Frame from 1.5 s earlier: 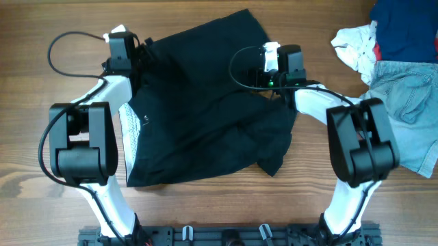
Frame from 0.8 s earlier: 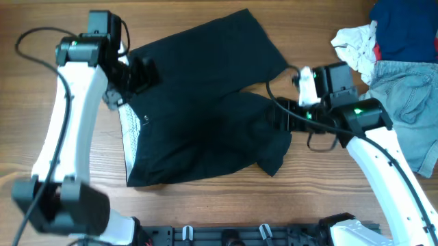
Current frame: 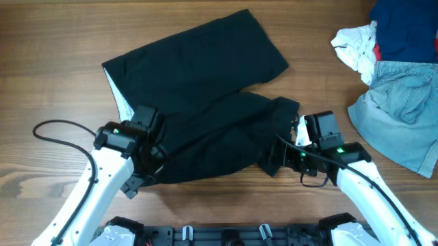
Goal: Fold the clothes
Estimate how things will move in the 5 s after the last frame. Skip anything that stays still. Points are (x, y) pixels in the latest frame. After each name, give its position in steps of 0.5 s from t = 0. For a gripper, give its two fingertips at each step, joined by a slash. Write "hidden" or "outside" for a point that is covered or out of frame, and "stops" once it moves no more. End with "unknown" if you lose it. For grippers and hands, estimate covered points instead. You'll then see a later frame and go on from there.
robot's left gripper: (136, 188)/(162, 165) (140, 196)/(155, 174) (139, 193)/(151, 173) (147, 184)/(148, 181) (142, 179)/(142, 179) (133, 182)/(133, 182) (130, 169)/(131, 169) (123, 148)/(123, 148) (104, 116)/(105, 111) (87, 112)/(103, 81) (100, 120)/(124, 94)
robot's right gripper: (264, 155)/(290, 163) (261, 153)/(287, 161) (260, 150)/(286, 158) (270, 160)/(281, 164) (288, 140)/(288, 140) (298, 135)/(299, 135) (292, 101)/(292, 101) (265, 63)/(265, 63) (239, 54)/(244, 52) (238, 55)/(264, 47) (244, 75)/(265, 63)

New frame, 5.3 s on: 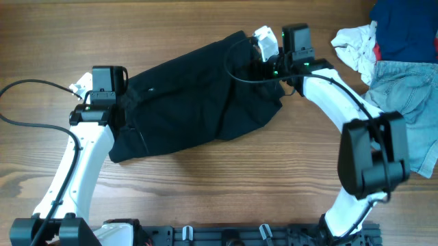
black shorts: (197, 100) (197, 99) (196, 96) (196, 94) (195, 94) (194, 94) (194, 94) (194, 94) (194, 94) (193, 94) (187, 93)
robot's left gripper: (101, 120)/(126, 94) (101, 119)/(126, 95) (101, 119)/(126, 95) (101, 115)/(128, 93) (88, 117)/(118, 103) (94, 92)/(127, 91) (118, 96)/(128, 97) (113, 93)/(126, 94) (106, 96)/(129, 99) (118, 100)/(118, 100) (104, 76)/(104, 76)
robot's right gripper: (238, 71)/(255, 59) (239, 63)/(239, 63) (234, 27)/(234, 27) (233, 49)/(256, 42) (236, 45)/(261, 39) stops

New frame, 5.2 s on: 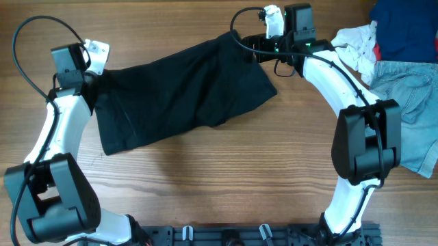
robot's left gripper: (95, 74)/(99, 75) (87, 97)/(119, 90) (111, 113)/(135, 93) (125, 117)/(153, 100) (123, 118)/(151, 100) (124, 116)/(151, 98) stops
robot's right gripper: (236, 47)/(261, 41) (238, 59)/(263, 54) (253, 68)/(278, 65) (256, 69)/(281, 66) (260, 73)/(285, 68) (259, 84)/(283, 80) (255, 90)/(256, 90) (286, 84)/(286, 84) (267, 78)/(284, 77) (245, 81)/(264, 73) (251, 77)/(252, 77)

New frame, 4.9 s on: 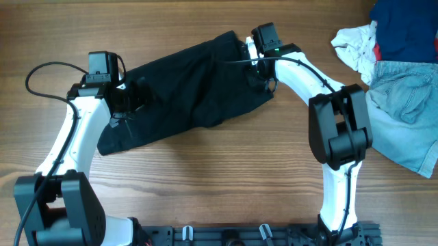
black shorts: (183, 93) (202, 88) (227, 84) (225, 83) (225, 83) (224, 83) (224, 83) (221, 84) (216, 86) (209, 86) (190, 77)
robot's left gripper: (125, 113)/(152, 95) (125, 113)/(152, 95) (127, 111)/(153, 94) (159, 91)/(159, 91) (160, 95)/(161, 95) (142, 88)/(170, 78) (126, 92)/(151, 84) (139, 101)/(161, 94) (167, 96)/(169, 96) (143, 96)/(143, 96) (124, 84)/(124, 84)
robot's right gripper: (248, 79)/(260, 75) (262, 75)/(262, 75) (304, 77)/(305, 77) (296, 78)/(296, 78) (293, 56)/(301, 57) (287, 64)/(287, 64) (284, 70)/(284, 70) (284, 70)/(284, 70) (284, 70)/(285, 70) (280, 76)/(280, 76) (254, 72)/(254, 72)

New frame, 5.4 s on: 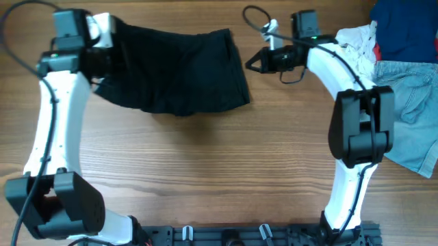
black shorts: (174, 70) (195, 70) (205, 70) (205, 71) (205, 71) (205, 71) (205, 71) (205, 71) (205, 71) (204, 70) (186, 60)
robot's left gripper: (131, 57)/(132, 57) (182, 49)/(183, 49) (198, 47)/(227, 46) (196, 59)/(225, 58) (202, 55)/(231, 56) (237, 60)/(264, 66) (237, 69)/(264, 76) (230, 52)/(256, 69) (193, 42)/(223, 58) (202, 65)/(222, 86) (193, 53)/(217, 65)
robot's right gripper: (243, 66)/(244, 66) (233, 64)/(233, 64) (262, 38)/(262, 38) (275, 36)/(275, 36) (293, 37)/(293, 37) (294, 42)/(295, 42) stops

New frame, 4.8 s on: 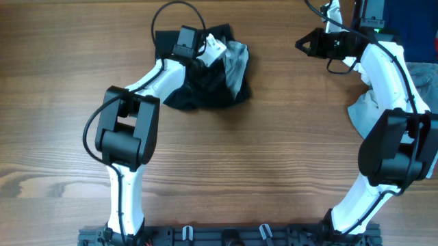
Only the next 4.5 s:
black shorts: (203, 68) (162, 48) (118, 46) (82, 45) stops
robot's left gripper: (202, 62)/(223, 80) (152, 47)/(177, 41) (84, 48)/(100, 28) (77, 47)/(95, 27) (74, 15)/(103, 1) outside (149, 17)/(185, 15) stops
robot's right gripper: (297, 44)/(297, 44) (298, 44)/(298, 44) (298, 45)/(299, 45) (298, 45)/(299, 45) (293, 37)/(308, 37) (323, 16)/(362, 9) (339, 27)/(383, 20) (338, 27)/(383, 21) (341, 50)/(390, 39) (314, 117)/(354, 108)

